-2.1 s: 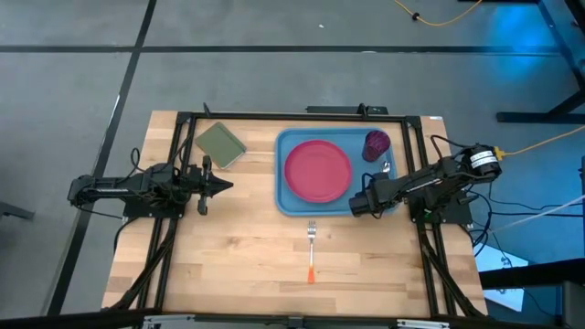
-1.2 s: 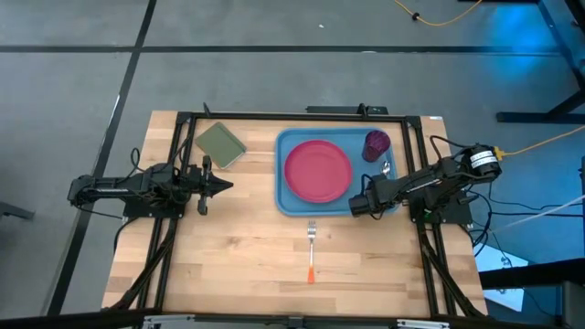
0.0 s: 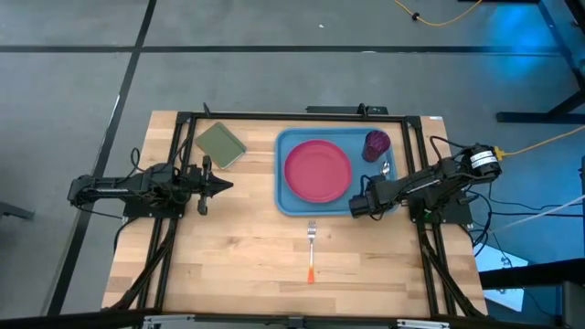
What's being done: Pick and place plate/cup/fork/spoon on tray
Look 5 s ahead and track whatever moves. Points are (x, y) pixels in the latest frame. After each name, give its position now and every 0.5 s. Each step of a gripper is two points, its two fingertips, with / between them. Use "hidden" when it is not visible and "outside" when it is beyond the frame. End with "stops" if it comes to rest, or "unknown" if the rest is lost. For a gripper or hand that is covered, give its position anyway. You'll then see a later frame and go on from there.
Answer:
robot's right gripper: (379, 201)/(379, 201) (382, 203)/(382, 203) (385, 204)/(385, 204) (381, 201)/(381, 201) (384, 203)/(384, 203) (383, 203)/(383, 203) (384, 201)/(384, 201) (377, 195)/(377, 195) (346, 202)/(348, 202) (323, 230)/(329, 229) (308, 245)/(315, 244)

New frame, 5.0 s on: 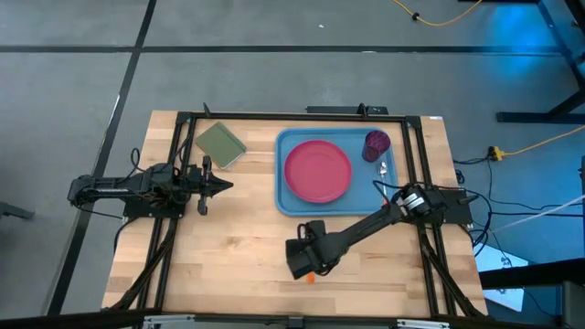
fork with orange handle: (312, 251) (312, 251) (312, 251) (320, 249) (335, 243) (354, 225) (364, 207) (366, 195) (368, 185) stops
robot's right gripper: (308, 245)/(315, 244) (311, 249)/(317, 249) (311, 250)/(317, 249) (316, 249)/(317, 249) (335, 239)/(336, 239) (355, 223)/(355, 223) (362, 199)/(362, 199) (367, 183)/(367, 183) stops

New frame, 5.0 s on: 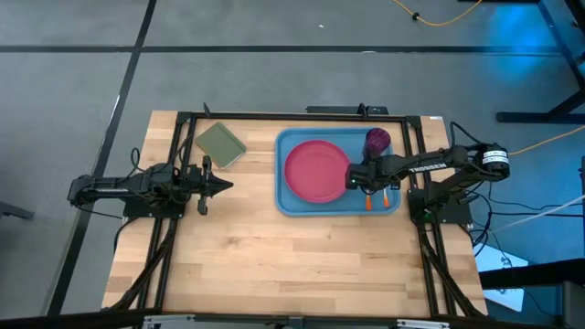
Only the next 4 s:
robot's right gripper: (365, 184)/(368, 184) (365, 178)/(367, 178) (340, 170)/(342, 169) (314, 194)/(315, 192) (314, 204)/(315, 201) (336, 207)/(337, 204) (353, 203)/(353, 200) (360, 200)/(360, 198) (360, 200)/(360, 197)

